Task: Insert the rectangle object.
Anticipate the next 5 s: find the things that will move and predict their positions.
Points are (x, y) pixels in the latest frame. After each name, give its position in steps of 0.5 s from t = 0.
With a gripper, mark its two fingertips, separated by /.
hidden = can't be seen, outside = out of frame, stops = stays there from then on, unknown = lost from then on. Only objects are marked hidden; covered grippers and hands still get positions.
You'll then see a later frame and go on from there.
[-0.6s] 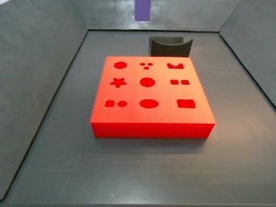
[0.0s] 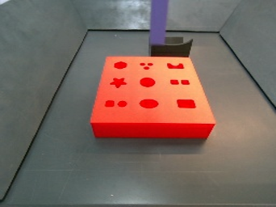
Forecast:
purple rectangular block: (159, 16) (173, 32) (187, 48) (197, 57) (201, 56) (197, 57) (189, 59) (193, 61) (194, 66) (193, 73) (193, 78)
gripper: outside (190, 21)/(162, 21) (201, 47)/(176, 45) (215, 52)/(191, 47) (215, 51)/(195, 44) (212, 56)/(196, 47) (196, 62)/(184, 49) (194, 61)/(189, 48) (203, 65)/(201, 52) (192, 75)/(191, 62) (198, 79)/(195, 66)

